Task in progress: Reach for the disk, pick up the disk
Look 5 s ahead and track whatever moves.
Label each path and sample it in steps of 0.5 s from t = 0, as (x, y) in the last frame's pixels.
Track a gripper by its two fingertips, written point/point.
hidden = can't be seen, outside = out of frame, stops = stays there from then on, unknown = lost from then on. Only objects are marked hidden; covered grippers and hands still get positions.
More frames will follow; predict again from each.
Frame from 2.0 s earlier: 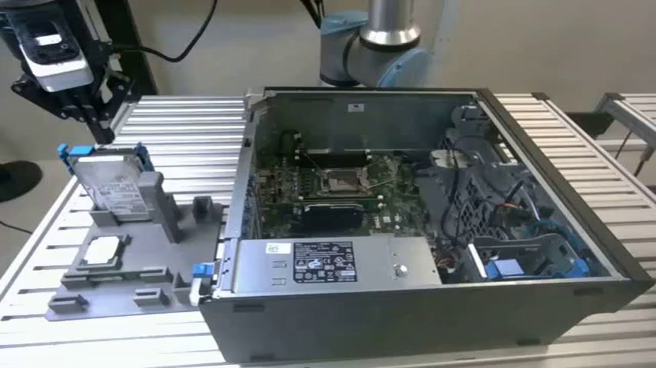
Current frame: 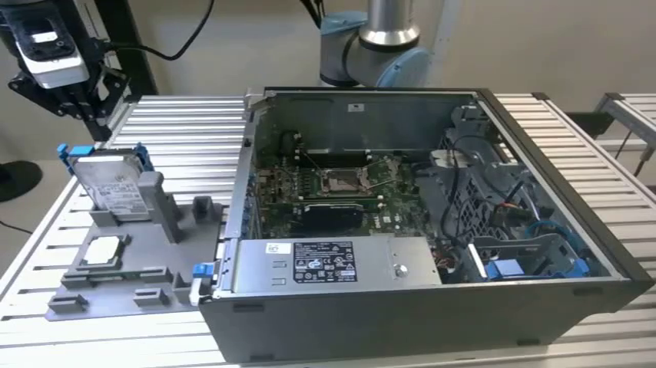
gripper: (105, 138)/(105, 138) (90, 138)/(90, 138) (78, 139)/(78, 139) (73, 139)/(73, 139) stops

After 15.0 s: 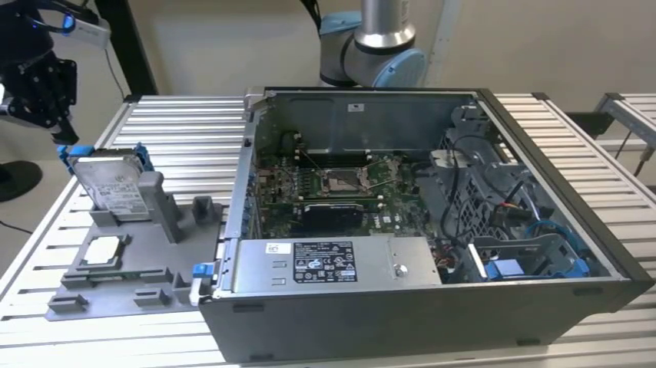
gripper: (70, 143)/(70, 143) (72, 145)/(72, 145) (74, 144)/(74, 144) (74, 144)/(74, 144) (75, 142)/(75, 142) (77, 139)/(77, 139) (81, 127)/(68, 146) (85, 113)/(58, 152) (86, 114)/(59, 153) (88, 117)/(61, 157) (92, 122)/(67, 161)

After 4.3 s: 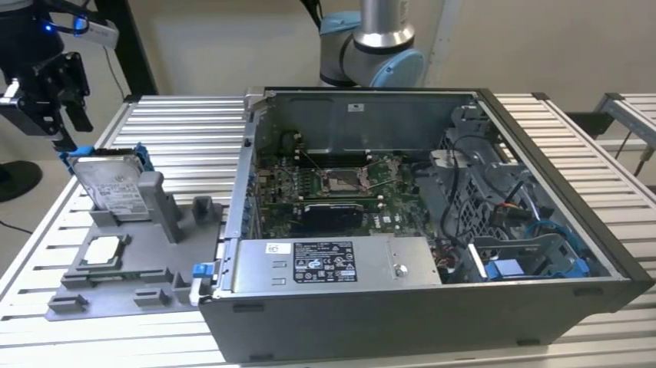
gripper: (87, 116)/(60, 155) (91, 120)/(65, 159) (94, 125)/(69, 164) (96, 130)/(72, 169) (98, 135)/(76, 174) (101, 139)/(79, 179) (102, 144)/(81, 183) (104, 149)/(83, 188) (105, 152)/(85, 192) (107, 156)/(87, 196) (108, 158)/(89, 198)

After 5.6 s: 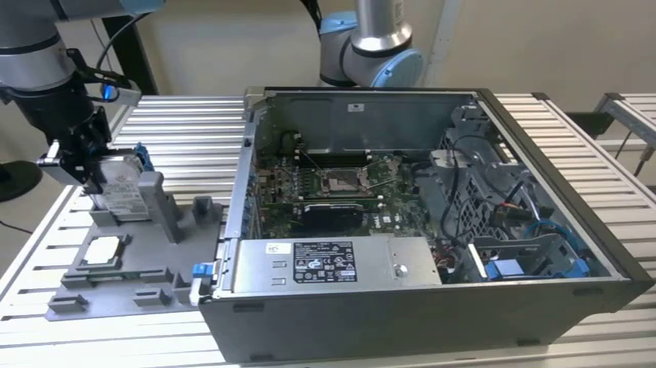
gripper: (109, 159)/(90, 198) (103, 183)/(103, 183) stops

